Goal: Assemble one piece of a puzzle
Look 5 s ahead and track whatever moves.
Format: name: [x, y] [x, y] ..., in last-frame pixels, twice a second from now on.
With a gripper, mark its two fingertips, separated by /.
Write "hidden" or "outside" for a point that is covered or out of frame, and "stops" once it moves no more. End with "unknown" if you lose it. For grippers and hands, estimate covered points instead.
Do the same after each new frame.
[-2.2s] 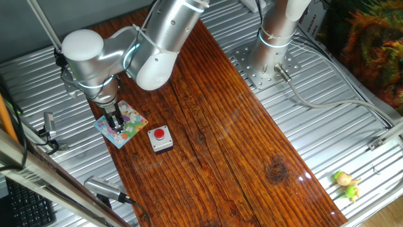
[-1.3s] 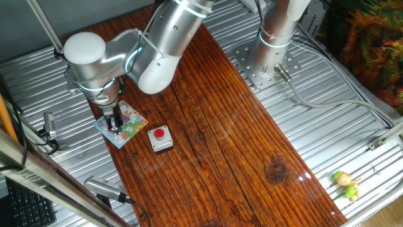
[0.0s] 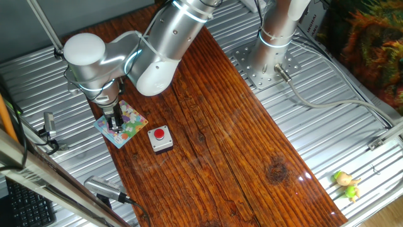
gripper: [120, 130]/[120, 124] [120, 131]/[120, 124] [120, 131]/[120, 125] [120, 131]/[120, 125] [120, 131]/[120, 125] [120, 131]/[120, 125] [120, 131]/[120, 125] [121, 132]/[119, 124] [119, 130]/[116, 121] [120, 127]/[113, 121] [120, 129]/[111, 127]

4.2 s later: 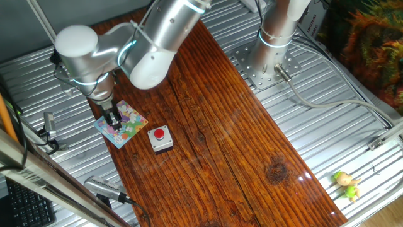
gripper: [119, 128]/[115, 120] [120, 128]/[112, 124] [121, 130]/[110, 129] [124, 131]/[114, 132] [125, 130]/[115, 132] [128, 128]/[112, 132] stops

